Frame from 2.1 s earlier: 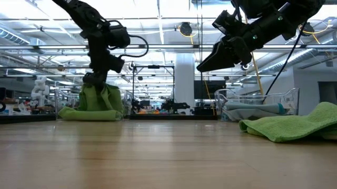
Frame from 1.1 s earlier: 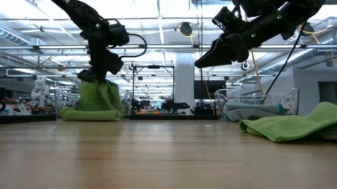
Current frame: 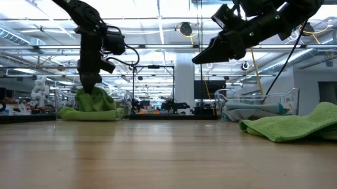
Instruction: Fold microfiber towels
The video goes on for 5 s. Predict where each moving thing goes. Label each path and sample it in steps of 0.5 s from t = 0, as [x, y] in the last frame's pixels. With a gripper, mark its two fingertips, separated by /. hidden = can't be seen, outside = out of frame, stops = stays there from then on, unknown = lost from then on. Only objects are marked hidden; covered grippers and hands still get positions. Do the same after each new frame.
folded green towel: [96, 101] [94, 102] [92, 99] [90, 100] [88, 102] [88, 102] [88, 102] [88, 103] [89, 103] [89, 103] [92, 102]
robot's left gripper: [86, 90]/[88, 96] [80, 96]/[81, 97] [87, 80]/[87, 80] [82, 79]/[77, 83] [86, 75]/[84, 80] [82, 79]/[87, 83] [80, 88]/[88, 92] [91, 96]/[97, 98] [85, 99]/[97, 101] [83, 98]/[97, 100] [97, 100]/[98, 100]
robot's right gripper: [194, 61]/[194, 61] [194, 60]/[193, 59] [193, 59]/[193, 58] [193, 59]/[193, 59] [193, 59]/[193, 59] [194, 60]/[194, 60] [186, 44]/[187, 46] [188, 48]/[188, 49] [188, 48]/[188, 49] stops

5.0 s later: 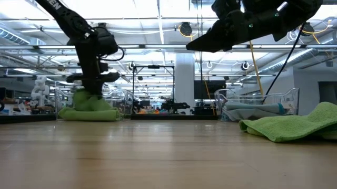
folded green towel: [92, 102] [102, 94] [94, 101] [94, 99] [94, 99] [90, 102] [88, 103] [93, 96] [101, 91] [106, 96] [95, 100]
robot's left gripper: [97, 100]/[98, 100] [110, 80]/[110, 79] [89, 91]/[95, 91] [93, 82]/[102, 81] [78, 84]/[84, 89] [75, 96]/[81, 102] [78, 102]/[79, 102] [85, 84]/[84, 85] [100, 70]/[100, 70] [98, 83]/[98, 83] [82, 92]/[82, 92]

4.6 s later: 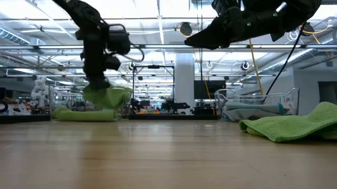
folded green towel: [107, 97] [92, 101] [85, 102] [84, 102] [84, 103] [85, 105] stops
robot's left gripper: [96, 87]/[96, 87] [82, 93]/[82, 93] [71, 92]/[69, 95] [76, 69]/[80, 76] [90, 87]/[90, 87] [72, 109]/[73, 110] [85, 99]/[86, 99] [83, 108]/[83, 108] [93, 81]/[93, 81] [89, 114]/[89, 114] [96, 97]/[96, 98]
robot's right gripper: [187, 41]/[186, 42] [187, 41]/[186, 42] [187, 41]/[186, 42] [187, 41]/[186, 42] [189, 47]/[188, 48] [189, 48]/[188, 50] [189, 48]/[188, 50] [192, 54]/[190, 55] [191, 52]/[190, 54] [193, 57]/[192, 58] [193, 57]/[192, 59]

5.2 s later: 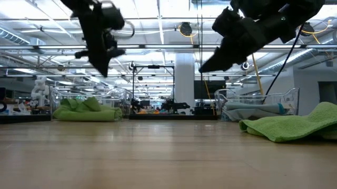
green towel with white tag: [302, 125] [302, 125] [302, 125] [302, 125] [302, 125] [302, 125] [302, 125] [302, 125] [302, 124] [302, 123] [294, 107]
robot's left gripper: [104, 80]/[104, 80] [148, 52]/[149, 52] [216, 52]/[223, 47] [256, 78]/[275, 81] [271, 91]/[293, 95] [272, 96]/[297, 101] [267, 110]/[289, 120] [296, 104]/[328, 110] [266, 133]/[285, 141] [274, 139]/[275, 140] [260, 63]/[261, 63]
robot's right gripper: [201, 67]/[199, 69] [244, 73]/[240, 78] [291, 51]/[281, 60] outside/[325, 47] outside/[318, 49] outside/[320, 48] outside/[332, 46] outside outside outside [300, 53]/[285, 59]

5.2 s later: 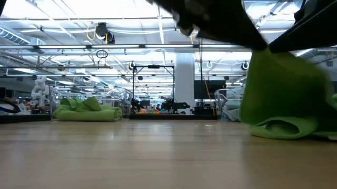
green towel with white tag: [290, 99] [282, 88] [280, 93] [276, 98] [273, 102] [274, 104] [266, 99] [255, 100] [242, 102] [233, 104] [239, 99]
robot's left gripper: [259, 47]/[260, 47] outside outside [236, 9]/[239, 7] [242, 26]/[266, 15] [228, 62]/[241, 58] [213, 31]/[214, 31] [198, 42]/[198, 42] [198, 47]/[198, 47] [200, 51]/[200, 51] [201, 49]/[202, 49]
robot's right gripper: [283, 44]/[271, 49] [312, 30]/[288, 41] [259, 60]/[257, 60] [264, 54]/[264, 54] [254, 56]/[254, 56] [253, 56]/[253, 56] [264, 68]/[262, 68] outside/[316, 76] [274, 95]/[255, 94] [254, 145]/[244, 134] [254, 148]/[253, 146]

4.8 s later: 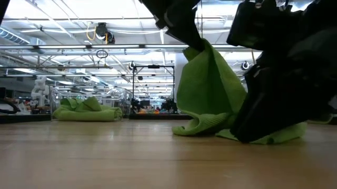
green towel with white tag: [230, 104] [251, 92] [264, 79] [244, 72] [236, 91] [229, 110] [228, 114] [229, 114] [231, 112] [225, 87] [219, 63]
robot's left gripper: [201, 50]/[201, 50] [198, 51]/[198, 51] [194, 48]/[194, 48] [148, 27]/[148, 27] [147, 49]/[148, 49] [153, 56]/[153, 56] [154, 55]/[154, 55] [155, 55]/[156, 55] [156, 55]/[156, 55] [163, 35]/[163, 35] [159, 7]/[159, 7]
robot's right gripper: [248, 152]/[244, 142] [283, 112]/[282, 112] outside outside outside outside outside outside outside [295, 22]/[295, 22] outside

